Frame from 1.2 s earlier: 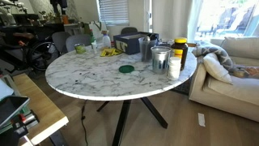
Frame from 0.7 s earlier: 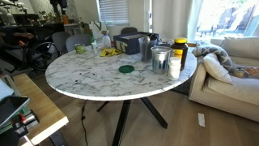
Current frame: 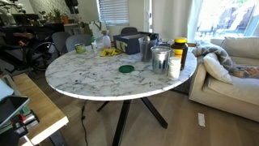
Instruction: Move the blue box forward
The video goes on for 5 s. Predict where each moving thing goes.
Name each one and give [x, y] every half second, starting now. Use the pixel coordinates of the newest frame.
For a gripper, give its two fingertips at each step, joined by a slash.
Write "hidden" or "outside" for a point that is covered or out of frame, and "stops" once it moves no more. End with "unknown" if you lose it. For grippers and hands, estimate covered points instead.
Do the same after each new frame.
gripper: [78, 14]/[73, 14] [83, 13]/[81, 13] [96, 16]/[97, 14] [98, 17]/[101, 15] [105, 24]/[111, 20] [109, 25]/[115, 19] [115, 37]/[122, 30] [115, 38]/[123, 32] [117, 41]/[125, 35] [121, 43]/[124, 41] [123, 41]/[123, 41]

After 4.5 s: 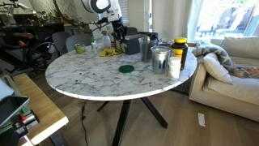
blue box: [136, 43] [134, 41] [133, 39] [131, 38] [126, 36] [121, 36] [114, 35] [108, 34] [104, 34] [102, 47] [102, 56]
gripper: [121, 43]/[124, 41] [123, 41]/[123, 41] [123, 37]/[123, 37] [118, 32]/[118, 32] [110, 30]/[110, 30] [101, 29]/[102, 29] [91, 26]/[92, 26] [82, 22]/[83, 21] [75, 19]/[76, 19] [71, 31]/[71, 31] [66, 30]/[77, 29]

